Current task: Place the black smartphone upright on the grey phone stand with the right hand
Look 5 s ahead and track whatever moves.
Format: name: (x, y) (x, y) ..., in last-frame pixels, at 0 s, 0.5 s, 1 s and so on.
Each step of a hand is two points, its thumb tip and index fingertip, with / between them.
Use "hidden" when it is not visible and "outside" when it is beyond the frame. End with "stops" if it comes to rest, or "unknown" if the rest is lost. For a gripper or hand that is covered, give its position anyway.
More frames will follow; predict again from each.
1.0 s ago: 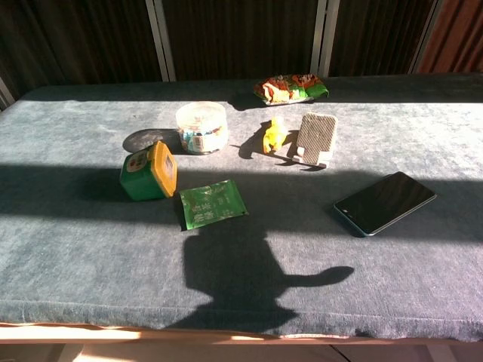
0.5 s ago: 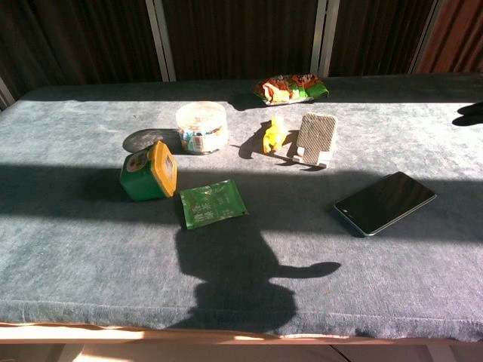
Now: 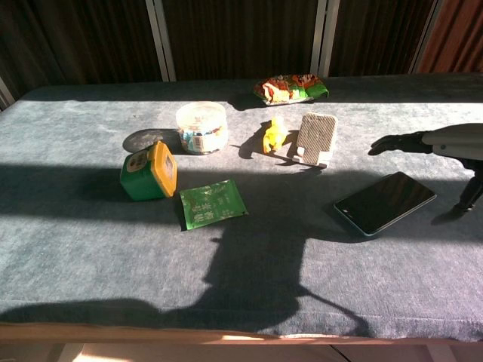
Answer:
black smartphone: (385, 202) (385, 202) (386, 202) (388, 201) (390, 198) (391, 189) (390, 151) (366, 97) (333, 81) (323, 98) (322, 109)
right robot hand: (432, 222)/(368, 154) (409, 225)/(362, 182) (397, 228)/(359, 189) (394, 226)/(363, 188) (394, 222)/(369, 186) (395, 214)/(376, 177) (395, 178)/(375, 136) (380, 121)/(348, 77) (351, 103)/(314, 56) (340, 113)/(302, 74) (340, 120)/(301, 83)

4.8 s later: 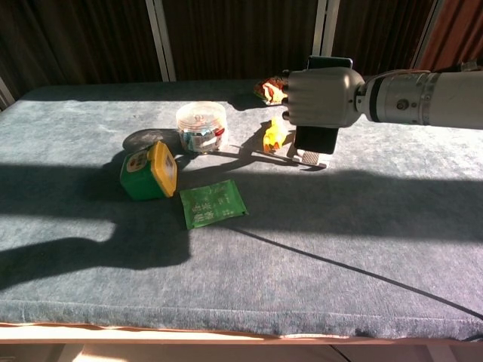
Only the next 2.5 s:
black smartphone: (323, 106) (321, 113) (320, 117) stops
right robot hand: (340, 118)/(302, 81) (339, 123)/(300, 87) (340, 124)/(293, 88) (342, 121)/(281, 83) (337, 125)/(283, 47) (450, 147)/(427, 40)

